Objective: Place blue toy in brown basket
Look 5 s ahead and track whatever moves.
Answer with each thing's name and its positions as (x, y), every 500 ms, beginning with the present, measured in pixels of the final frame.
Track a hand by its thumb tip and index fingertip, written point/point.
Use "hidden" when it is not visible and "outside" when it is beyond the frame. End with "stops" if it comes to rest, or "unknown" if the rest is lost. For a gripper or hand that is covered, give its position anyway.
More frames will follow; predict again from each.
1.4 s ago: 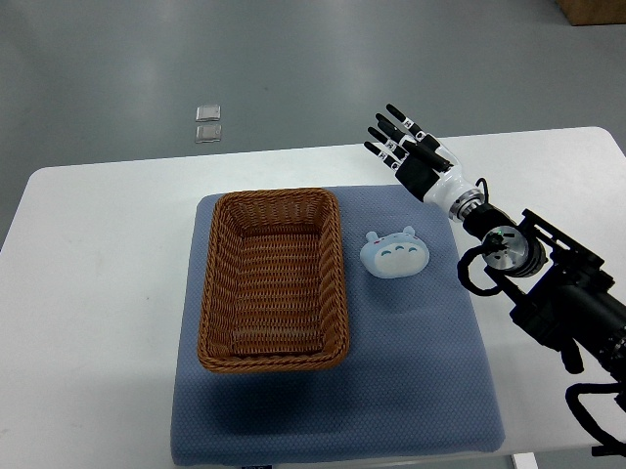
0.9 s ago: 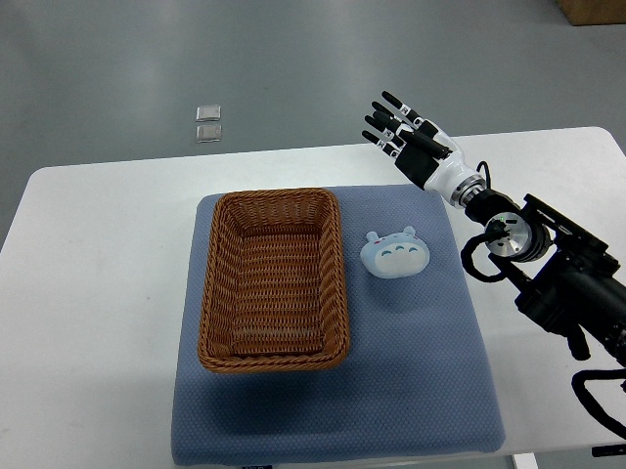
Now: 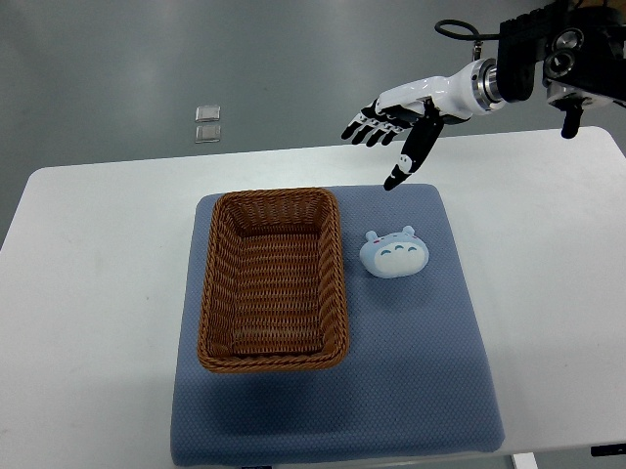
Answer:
light blue plush toy: (394, 255) (394, 255) (394, 255) (394, 256) (392, 243) (350, 194) (257, 229) (259, 247) (262, 265) (259, 256) (259, 256)
black and white robot hand: (387, 187)/(344, 136) (399, 229)/(357, 183) (404, 259)/(364, 214) (406, 272)/(371, 232) (394, 255)/(375, 222) (351, 202)/(334, 166) (261, 237)/(236, 200) (270, 258)/(239, 217) (280, 279)/(241, 234) (242, 259)/(203, 209) (266, 143)/(253, 88)

